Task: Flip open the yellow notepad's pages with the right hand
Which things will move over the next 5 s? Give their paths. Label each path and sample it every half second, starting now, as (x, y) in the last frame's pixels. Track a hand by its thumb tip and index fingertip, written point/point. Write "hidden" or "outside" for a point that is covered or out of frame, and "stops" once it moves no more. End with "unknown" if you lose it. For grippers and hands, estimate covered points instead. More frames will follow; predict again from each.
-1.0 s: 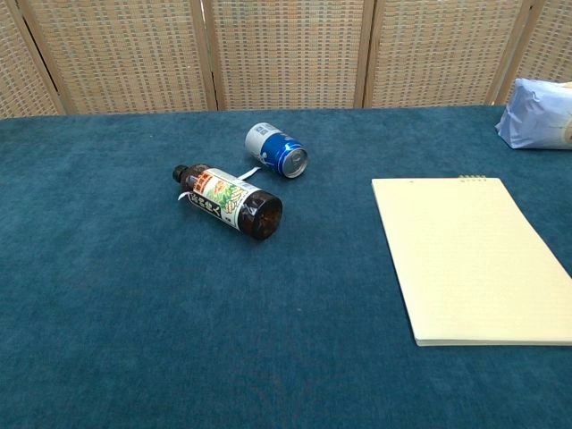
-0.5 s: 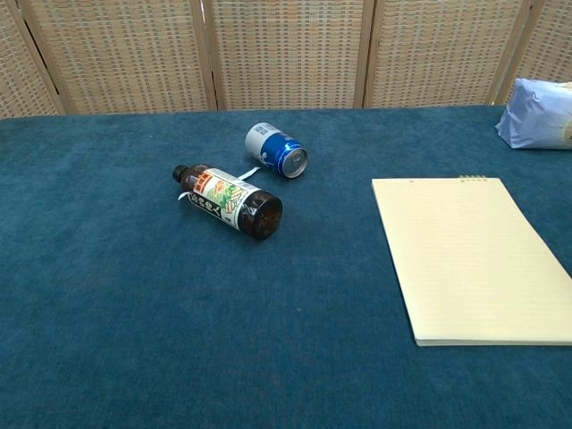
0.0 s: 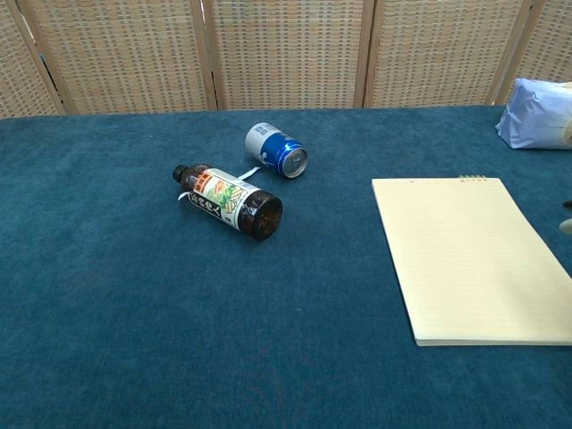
yellow notepad: (479, 263) (479, 263) (479, 263) (479, 263) (479, 263) (475, 259) (462, 245) (451, 235) (451, 234) (458, 242) (467, 303)
right robot hand: (570, 302)/(560, 227) (570, 342)/(517, 272) (570, 346)/(500, 274) (570, 346)/(495, 276) (567, 346)/(492, 279) (557, 336)/(487, 272) (534, 306)/(477, 255) (498, 248)/(443, 189) (491, 244)/(458, 214) (492, 239)/(476, 217) (533, 273)/(510, 246)

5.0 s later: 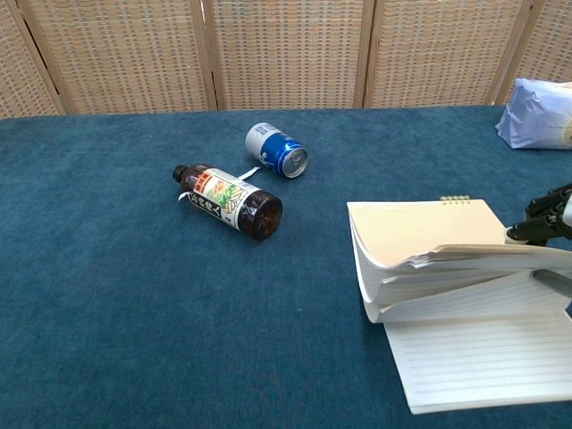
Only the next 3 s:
yellow notepad: (467, 303) (470, 344) (470, 281) (472, 262) (470, 255) (426, 260) (408, 277)
right robot hand: (533, 273)/(510, 246) (567, 297)/(541, 267) (540, 186)/(549, 158) (526, 135)/(541, 112) (518, 101)/(527, 84) (500, 140)/(492, 83) (502, 84)/(494, 13)

